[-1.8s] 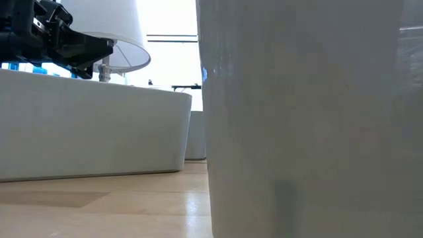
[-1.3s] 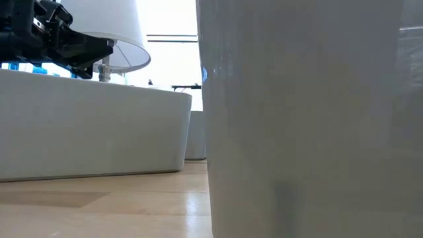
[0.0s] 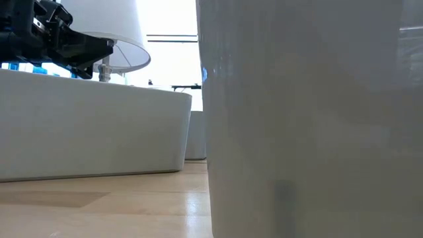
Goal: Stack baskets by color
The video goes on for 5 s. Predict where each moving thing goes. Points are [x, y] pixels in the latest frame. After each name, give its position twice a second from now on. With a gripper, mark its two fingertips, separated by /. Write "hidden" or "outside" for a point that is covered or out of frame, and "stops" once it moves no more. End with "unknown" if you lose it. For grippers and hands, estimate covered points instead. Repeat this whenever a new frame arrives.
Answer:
robot's right gripper: [316, 87]/[314, 92] [316, 86]/[314, 91] [314, 87]/[313, 92] [314, 87]/[313, 92] [315, 44]/[313, 51] [301, 28]/[303, 34] [306, 50]/[313, 56] [331, 101]/[341, 100] [323, 132]/[334, 132] [324, 148]/[335, 146] [329, 152]/[334, 150]

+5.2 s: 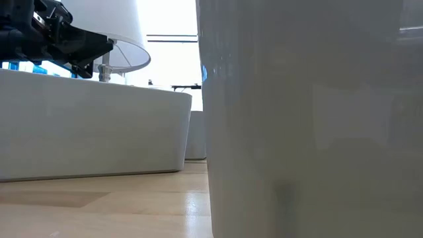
robot's right gripper: [332, 152]/[332, 151] [328, 132]/[328, 132] [303, 86]/[303, 86] [290, 79]/[290, 79] [279, 66]/[279, 66] [277, 59]/[277, 59] [273, 58]/[273, 58] [269, 66]/[269, 66] [269, 109]/[269, 109] [260, 116]/[260, 116] [259, 131]/[259, 131]

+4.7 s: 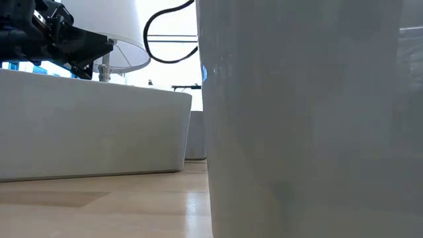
robot's left gripper: [113, 47]/[109, 41] [113, 47]/[109, 41] [113, 47]/[109, 41] [113, 47]/[109, 41] [113, 47]/[109, 41] [113, 47]/[109, 41] [113, 47]/[109, 41] [111, 30]/[107, 24] [109, 21]/[103, 15] [110, 25]/[105, 18] [110, 25]/[105, 18]
robot's right gripper: [259, 129]/[259, 129] [259, 134]/[259, 134] [259, 140]/[259, 140] [255, 140]/[260, 137] [253, 133]/[268, 125] [257, 112]/[269, 106] [299, 75]/[300, 74] [290, 62]/[290, 62] [287, 58]/[287, 58] [286, 57]/[286, 57] [290, 55]/[290, 55]

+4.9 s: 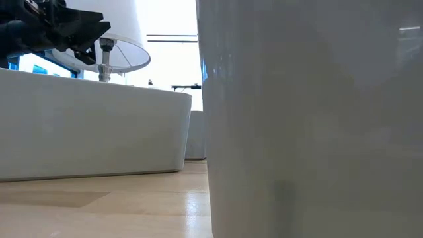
robot's left gripper: [110, 25]/[105, 18] [110, 25]/[105, 18] [110, 25]/[105, 18] [111, 26]/[106, 19] [111, 26]/[106, 20] [111, 27]/[106, 20] [112, 27]/[107, 21] [113, 29]/[108, 22] [112, 28]/[108, 22] [119, 31]/[115, 25] [147, 9]/[143, 2]
robot's right gripper: [286, 54]/[286, 54] [306, 56]/[306, 62] [392, 102]/[421, 114] [410, 145]/outside [397, 148]/[408, 150] [402, 148]/[403, 148] [399, 147]/[399, 147] [371, 104]/[371, 104] [322, 67]/[322, 67] [280, 70]/[280, 70] [271, 48]/[271, 48]

